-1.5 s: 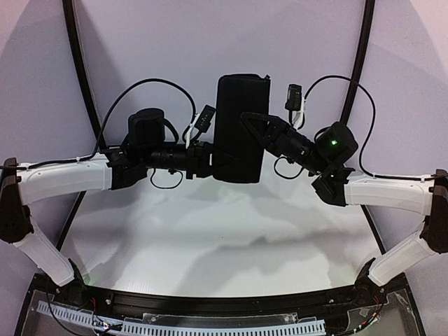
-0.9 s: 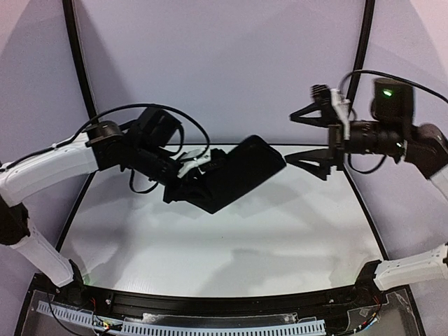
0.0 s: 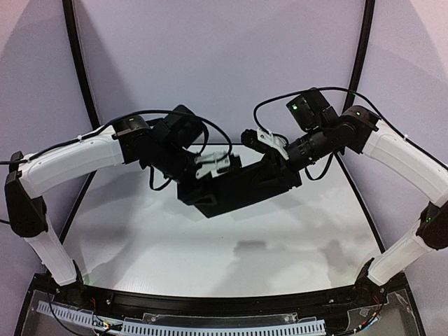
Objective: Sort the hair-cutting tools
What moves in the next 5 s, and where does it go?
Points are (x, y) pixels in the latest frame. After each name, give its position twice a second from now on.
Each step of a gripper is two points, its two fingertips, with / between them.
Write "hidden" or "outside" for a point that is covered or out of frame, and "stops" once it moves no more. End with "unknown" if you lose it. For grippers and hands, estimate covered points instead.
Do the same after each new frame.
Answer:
black zippered case: (239, 186) (242, 143) (244, 104) (238, 113) (236, 123) (215, 132) (204, 138) (208, 136) stops
left gripper: (217, 202)/(204, 204) (218, 157)/(210, 157) (219, 115)/(214, 114) (211, 105)/(207, 109) (212, 106)/(209, 110) (199, 115)/(196, 119) (188, 120)/(186, 124) (192, 117)/(189, 122) (193, 115)/(191, 119) (194, 118)/(192, 122) (189, 119)/(187, 123)
right gripper: (253, 182)/(253, 178) (260, 144)/(260, 145) (266, 108)/(267, 114) (261, 117)/(263, 122) (268, 127)/(272, 126) (266, 158)/(275, 147) (247, 179)/(257, 164) (238, 180)/(246, 167) (239, 180)/(243, 174) (243, 180)/(244, 178) (252, 175)/(253, 172)

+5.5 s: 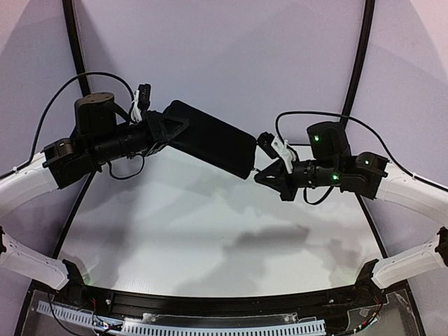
black zippered case: (210, 139) (216, 142) (222, 145) (232, 167) (243, 185) (253, 178) (258, 176) (255, 192) (249, 150) (251, 134) (255, 142)
left gripper: (189, 123)/(187, 127) (199, 124)/(197, 128) (209, 128)/(207, 132) (225, 148)/(223, 151) (240, 163)/(237, 166) (244, 158)/(241, 161) (248, 157)/(246, 160) (247, 172)/(244, 175) (254, 174)/(251, 176) (259, 165)/(255, 168) (255, 168)/(251, 171)
right gripper: (254, 178)/(255, 176) (260, 167)/(260, 165) (261, 157)/(262, 155) (254, 152)/(255, 150) (249, 147)/(249, 145) (253, 138)/(254, 136) (255, 132)/(255, 130) (256, 148)/(257, 146) (270, 109)/(271, 106) (279, 93)/(280, 91) (287, 104)/(288, 101)

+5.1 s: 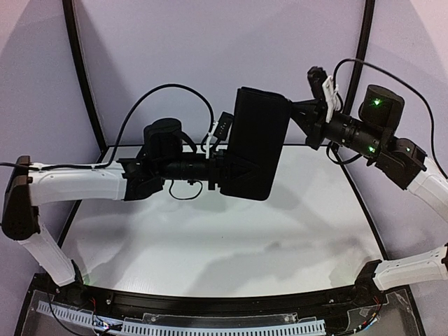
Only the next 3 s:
black zippered case: (255, 144) (243, 162) (236, 172) (242, 181) (241, 195) (221, 227) (220, 222)
left gripper: (254, 169)/(251, 171) (238, 182)/(234, 185) (232, 194)/(228, 197) (236, 201)/(233, 203) (231, 210)/(228, 212) (215, 240)/(211, 242) (207, 215)/(202, 204)
right gripper: (288, 106)/(289, 103) (284, 133)/(285, 131) (279, 143)/(279, 141) (272, 142)/(273, 140) (270, 147)/(272, 146) (296, 129)/(314, 142) (320, 159)/(323, 148)

